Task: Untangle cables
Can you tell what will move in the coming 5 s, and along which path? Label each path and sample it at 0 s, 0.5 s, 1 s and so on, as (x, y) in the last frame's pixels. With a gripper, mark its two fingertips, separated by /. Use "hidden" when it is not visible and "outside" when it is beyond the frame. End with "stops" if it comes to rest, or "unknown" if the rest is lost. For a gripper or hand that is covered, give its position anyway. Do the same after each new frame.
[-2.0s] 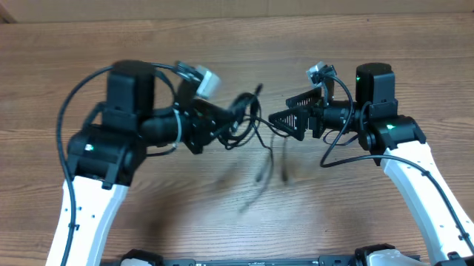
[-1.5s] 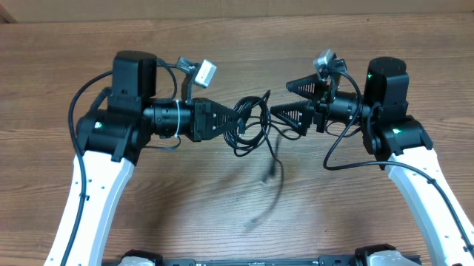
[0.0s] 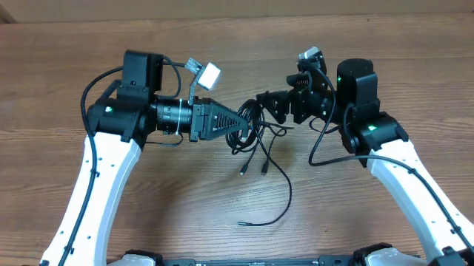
long coiled black cable: (250, 132) (261, 140) (244, 135) (233, 147) (231, 157) (237, 163) (230, 159) (234, 150) (238, 146) (238, 131) (237, 132)
short thin black cable: (267, 161) (289, 122) (254, 134) (241, 143) (239, 146) (248, 145) (241, 142) (248, 163) (253, 163) (254, 157) (252, 154)
robot's left gripper: (246, 123)/(246, 123) (249, 131)/(249, 131) (237, 127)/(237, 127) (221, 137)/(221, 137) (227, 156)/(227, 156) (229, 161)/(229, 161) (225, 153)/(225, 154) (225, 139)/(226, 140) (207, 133)/(229, 148) (187, 138)/(218, 131) (210, 148)/(230, 131)
robot's right gripper: (264, 95)/(290, 80) (348, 72)/(381, 81) (338, 82)/(366, 91) (308, 105)/(326, 112) (271, 127)/(286, 120) (271, 137)/(276, 110) (247, 158)/(244, 125) (245, 164)/(245, 162) (245, 162)/(245, 161) (240, 148)/(240, 148) (239, 142)/(239, 142)

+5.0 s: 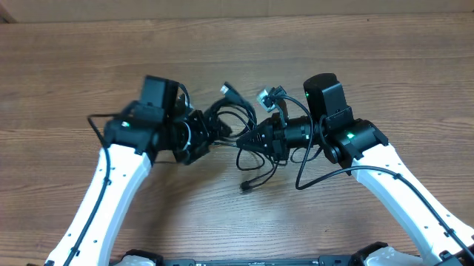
long coiled black cable: (237, 132) (231, 142) (233, 153) (239, 159) (265, 147) (272, 129) (236, 151) (219, 168) (222, 167) (223, 166) (225, 164)
short thin black cable: (252, 154) (256, 159) (253, 154) (257, 154) (275, 152) (279, 140) (256, 157) (246, 172) (248, 171) (248, 172) (243, 172)
robot's left gripper: (210, 148)/(230, 131) (204, 139)/(204, 139) (196, 159)/(196, 159) (220, 170)/(220, 170) (204, 166)/(207, 167) (164, 148)/(173, 143) (165, 148)/(197, 130) (172, 148)/(204, 130) (201, 147)/(225, 124) (233, 154)/(239, 141) (240, 137)/(240, 137)
robot's right gripper: (239, 142)/(239, 142) (239, 142)/(239, 142) (244, 120)/(244, 120) (267, 118)/(267, 118) (292, 126)/(292, 126) (300, 114)/(300, 114) (254, 120)/(256, 116) (259, 123)/(288, 112) (261, 127)/(291, 117) stops

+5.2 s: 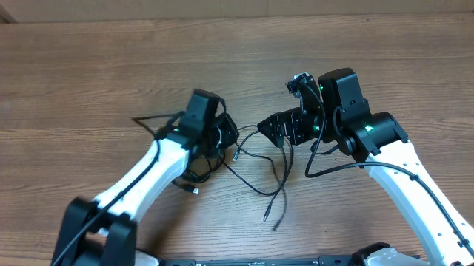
short thin black cable: (240, 171) (227, 178) (214, 185) (209, 187) (205, 182) (200, 178) (196, 174) (194, 165) (194, 163) (195, 159) (195, 154)
robot's left gripper: (236, 134)/(236, 134) (210, 135)/(210, 135) (194, 158)/(194, 158) (193, 157)/(193, 157) (186, 149)/(186, 149) (177, 141)/(177, 141) (182, 132)/(182, 132) (189, 128)/(189, 128) (192, 129)/(192, 129) (192, 134)/(192, 134) (195, 132)/(195, 132)
robot's right gripper: (261, 127)/(291, 117) (261, 127)/(291, 117) (261, 127)/(291, 117) (261, 127)/(291, 117) (262, 127)/(291, 117) (262, 127)/(291, 117) (261, 127)/(291, 117) (260, 133)/(288, 125) (245, 139)/(262, 133) (275, 142)/(303, 144) (285, 125)/(313, 136)

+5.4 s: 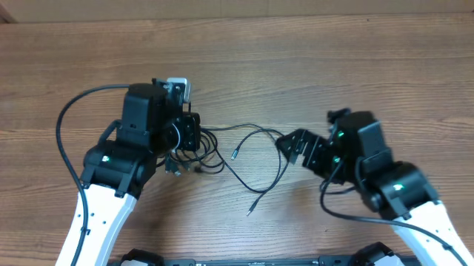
long coiled black cable: (222, 155) (222, 155) (222, 155) (221, 154) (220, 153) (218, 153) (218, 153) (219, 154) (225, 154) (238, 151) (251, 149)
short thin black cable: (196, 150) (196, 148) (197, 144) (202, 135) (207, 127) (213, 117) (216, 116) (221, 116) (239, 115) (281, 105) (322, 96)
robot's left gripper: (197, 119)/(197, 119) (196, 121)/(196, 121) (198, 118)/(198, 118) (206, 102)/(206, 102) (218, 99)/(218, 99) (228, 91)/(228, 91) (231, 89)/(231, 89) (241, 94)/(241, 95) (205, 89)/(239, 101) (202, 106)/(237, 110) (205, 109)/(239, 110)
robot's right gripper: (279, 145)/(307, 159) (259, 165)/(289, 176) (254, 161)/(284, 172) (235, 174)/(264, 166) (225, 171)/(251, 148) (213, 136)/(243, 117) (200, 150)/(225, 128) (214, 132)/(214, 132) (230, 145)/(230, 145) (270, 117)/(270, 117) (311, 98)/(311, 98)

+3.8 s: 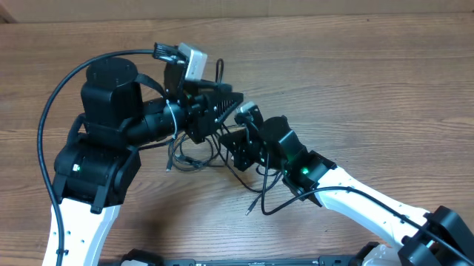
long coiled black cable: (220, 155) (233, 153) (246, 150) (257, 147) stops
short thin black cable: (222, 118) (264, 109) (306, 100) (345, 89) (363, 78) (350, 90) (390, 71) (421, 94) (442, 117) (457, 140) (469, 159)
robot's left gripper: (227, 88)/(239, 96) (201, 98)/(236, 106) (205, 109)/(239, 110) stops
robot's right gripper: (224, 139)/(224, 139) (249, 129)/(249, 129) (302, 100)/(302, 100) (325, 95)/(325, 95) (325, 104)/(325, 104) (317, 96)/(317, 96) (380, 66)/(380, 66) (441, 77)/(441, 77) (459, 88)/(459, 88) outside outside

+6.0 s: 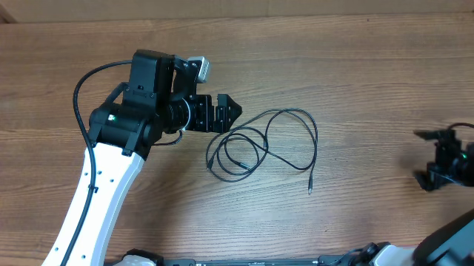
long coiled black cable: (258, 146) (258, 146) (258, 146) (258, 146) (258, 146) (258, 146) (258, 146) (258, 146) (257, 144) (254, 141) (252, 137)
robot's right gripper: (412, 132)/(411, 167) (392, 110)/(400, 135) (384, 121)/(398, 138) (352, 123)/(369, 141) (328, 125)/(345, 151) (310, 129)/(332, 155) (291, 134)/(314, 159) (290, 139)/(314, 164) (282, 146)/(305, 176) (268, 152)/(275, 169) (275, 132)/(275, 132)

